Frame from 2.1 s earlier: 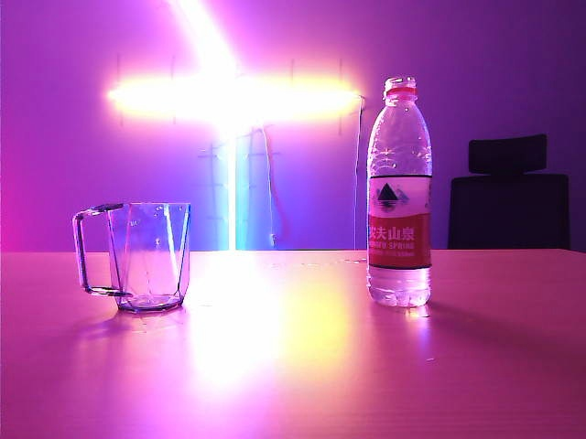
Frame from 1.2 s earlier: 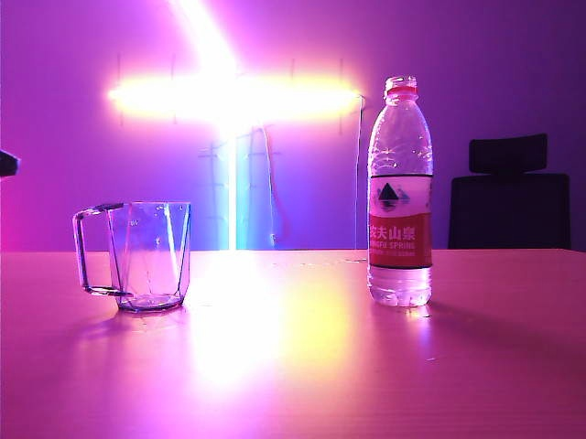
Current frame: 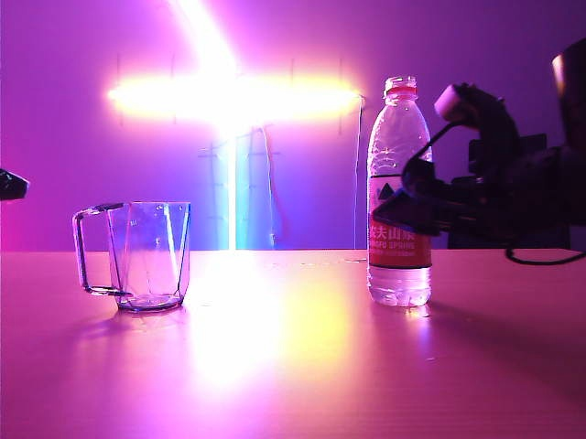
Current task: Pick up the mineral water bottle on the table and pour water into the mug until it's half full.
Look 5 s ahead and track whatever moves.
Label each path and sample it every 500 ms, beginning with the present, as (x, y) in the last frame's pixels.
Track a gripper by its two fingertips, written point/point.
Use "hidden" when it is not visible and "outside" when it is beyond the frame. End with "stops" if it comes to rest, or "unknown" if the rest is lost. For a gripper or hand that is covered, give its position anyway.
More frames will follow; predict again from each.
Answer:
clear water bottle with red label: (399, 194) (399, 194) (400, 194) (403, 195) (376, 177) (318, 159) (276, 174) (255, 189) (254, 192) (261, 187) (263, 180)
left gripper: (28, 183)/(25, 194) (28, 183)/(25, 194) (28, 183)/(24, 194) (24, 183)/(20, 194) (4, 186)/(1, 195) outside outside outside outside outside outside
right gripper: (372, 216)/(418, 216) (366, 219)/(412, 218) (364, 220)/(405, 219) (370, 219)/(398, 218) (347, 207)/(373, 204) (300, 195)/(324, 186) (272, 209)/(292, 190) (262, 219)/(280, 193) (265, 219)/(277, 190) (274, 210)/(283, 181) (279, 202)/(284, 172)

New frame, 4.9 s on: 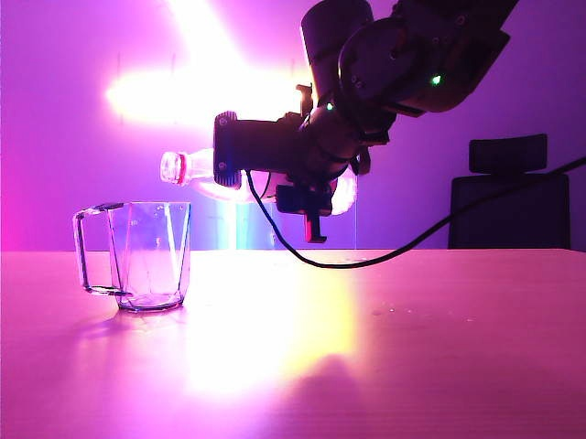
clear water bottle with red label: (262, 179) (265, 181) (267, 179) (272, 179) (266, 179) (266, 178) (269, 174) (265, 157) (292, 112) (378, 162) (384, 190)
right gripper: (278, 202)/(284, 172) (281, 203)/(284, 171) (282, 200)/(283, 169) (286, 199)/(287, 168) (282, 199)/(283, 167) (280, 197)/(282, 167) (278, 196)/(284, 166) (261, 177)/(278, 154) (251, 131)/(292, 121) (339, 158)/(380, 161) (350, 185)/(390, 188)

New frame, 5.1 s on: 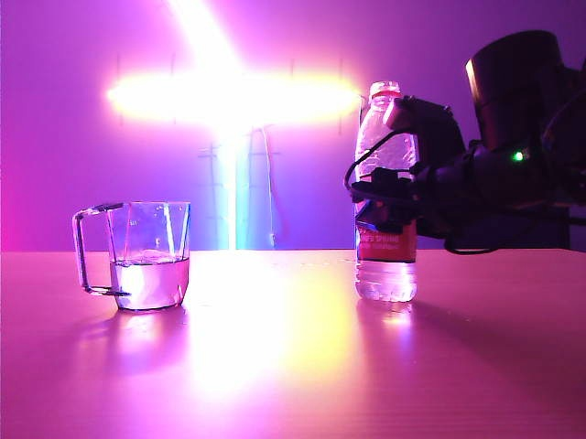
clear water bottle with red label: (385, 194) (383, 195) (377, 194) (375, 194) (372, 194) stops
right gripper: (352, 189)/(392, 192) (347, 203)/(396, 205) (337, 233)/(408, 234) (336, 235)/(406, 235) (358, 237)/(424, 237) (391, 183)/(452, 186) (431, 138)/(485, 149) (434, 137)/(489, 148) (445, 135)/(500, 145) outside outside

